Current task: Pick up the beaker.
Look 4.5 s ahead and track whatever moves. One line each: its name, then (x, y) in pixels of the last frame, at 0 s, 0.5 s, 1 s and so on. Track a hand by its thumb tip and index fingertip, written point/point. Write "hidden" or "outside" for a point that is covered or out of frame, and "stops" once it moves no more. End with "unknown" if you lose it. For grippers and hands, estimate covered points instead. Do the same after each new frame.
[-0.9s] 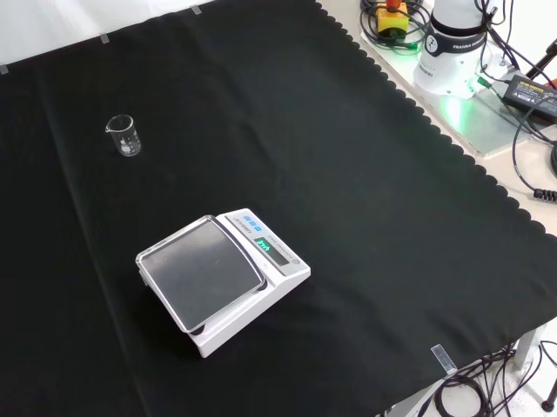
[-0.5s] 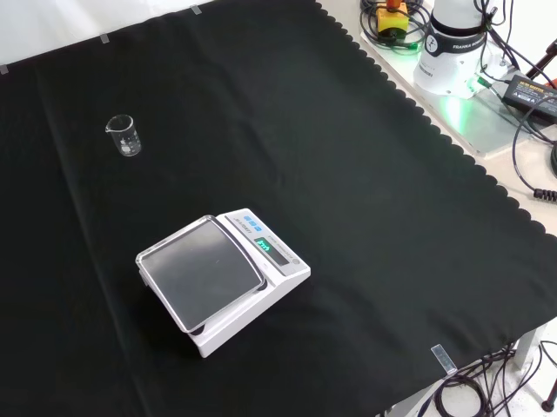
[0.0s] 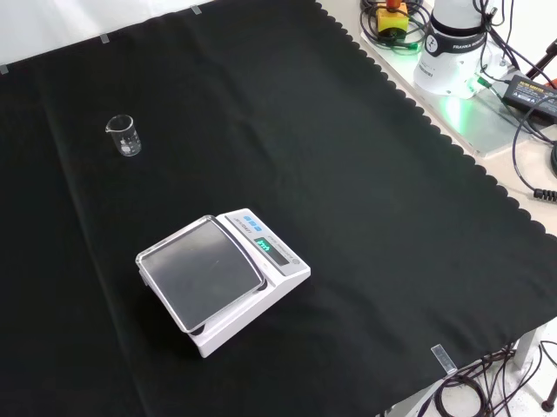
small glass beaker: (124, 136) (124, 136) (124, 136) (124, 136) (124, 136) (124, 136) (124, 136) (124, 134) (128, 129) (133, 120)
white five-fingered robot hand: outside outside (183, 28)/(133, 9) (135, 68)/(85, 40) (107, 100)/(61, 74) (110, 120)/(69, 96) (120, 139)/(79, 116) (126, 146)/(89, 124) (133, 142)/(101, 121) (144, 135)/(113, 116)

